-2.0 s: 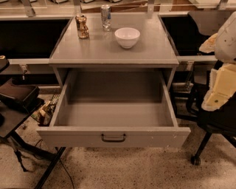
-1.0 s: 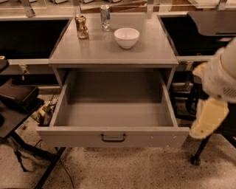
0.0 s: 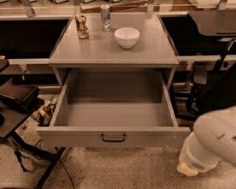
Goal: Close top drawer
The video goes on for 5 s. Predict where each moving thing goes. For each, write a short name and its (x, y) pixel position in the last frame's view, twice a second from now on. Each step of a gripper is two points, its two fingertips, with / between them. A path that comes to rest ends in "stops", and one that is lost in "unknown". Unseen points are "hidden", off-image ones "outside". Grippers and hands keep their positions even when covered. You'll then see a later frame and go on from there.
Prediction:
gray drawer with black handle: (114, 107) (114, 107) (114, 107) (114, 107) (114, 107) (115, 104) (115, 100) (115, 98) (115, 95) (115, 93) (115, 92)
robot gripper: (182, 171)/(187, 139) (174, 174)/(178, 156) (162, 165)/(165, 154) (154, 157)/(156, 148) (151, 153)/(153, 146) (148, 148)/(150, 141) (146, 145)/(148, 138) (144, 136)/(146, 129) (144, 129)/(146, 123) (144, 125)/(146, 119) (145, 121)/(146, 115)

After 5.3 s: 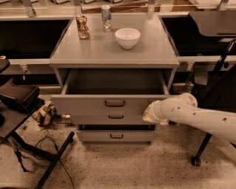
gray drawer with black handle: (115, 90) (115, 89) (115, 88) (115, 87) (115, 86) (115, 84) (115, 83) stops
robot gripper: (145, 119)/(146, 113) (145, 117)/(146, 111) (144, 115)/(146, 109) (143, 113)/(145, 107) (142, 111)/(144, 105) (142, 108)/(143, 102) (143, 107)/(145, 101) (143, 107)/(144, 101) (143, 110)/(144, 101) (143, 114)/(144, 100) (143, 117)/(144, 99)

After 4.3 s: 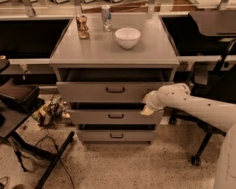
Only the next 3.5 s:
robot gripper: (143, 113)/(143, 101) (143, 116)/(144, 99) (143, 113)/(144, 99) (145, 112)/(146, 101) (148, 112)/(149, 101) (159, 112)/(159, 98) (162, 113)/(162, 96) (162, 113)/(162, 94)

